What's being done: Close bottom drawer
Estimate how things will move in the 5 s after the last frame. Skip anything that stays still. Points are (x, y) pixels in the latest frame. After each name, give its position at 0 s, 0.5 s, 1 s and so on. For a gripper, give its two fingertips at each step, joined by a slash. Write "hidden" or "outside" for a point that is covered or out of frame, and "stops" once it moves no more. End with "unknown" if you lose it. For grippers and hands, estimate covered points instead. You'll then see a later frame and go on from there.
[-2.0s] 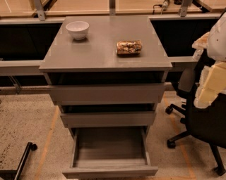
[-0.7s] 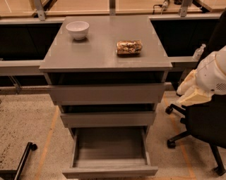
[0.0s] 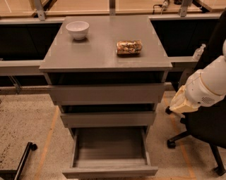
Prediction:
robot gripper: (170, 109)/(171, 105) (163, 123)/(164, 119) (155, 142)/(156, 137) (155, 142)/(156, 138) (152, 148)/(154, 143) (150, 157)/(152, 153) (150, 160)/(151, 156) (148, 163)/(150, 159) (145, 169)/(146, 165) (143, 173)/(144, 170) (141, 175)/(143, 172)

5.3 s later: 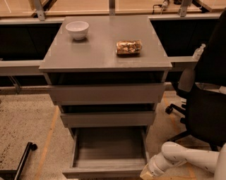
gray drawer: (110, 151) (110, 150) (110, 148) (110, 146) (110, 145) (110, 139) (110, 133) (110, 133) (110, 130) (110, 127) (110, 127)
robot gripper: (141, 177)/(142, 173) (139, 178)/(140, 174) (137, 176)/(138, 173) (136, 174)/(137, 171) (135, 173)/(136, 170) (133, 169)/(134, 166) (131, 166)/(132, 163) (128, 157)/(129, 154) (127, 152)/(128, 149) (127, 150)/(128, 147) (126, 150)/(127, 147)

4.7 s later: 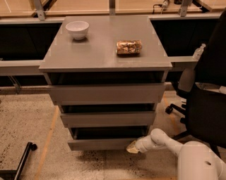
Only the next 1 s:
robot gripper: (127, 150)/(128, 147) (126, 152)/(128, 147) (125, 157)/(128, 144)

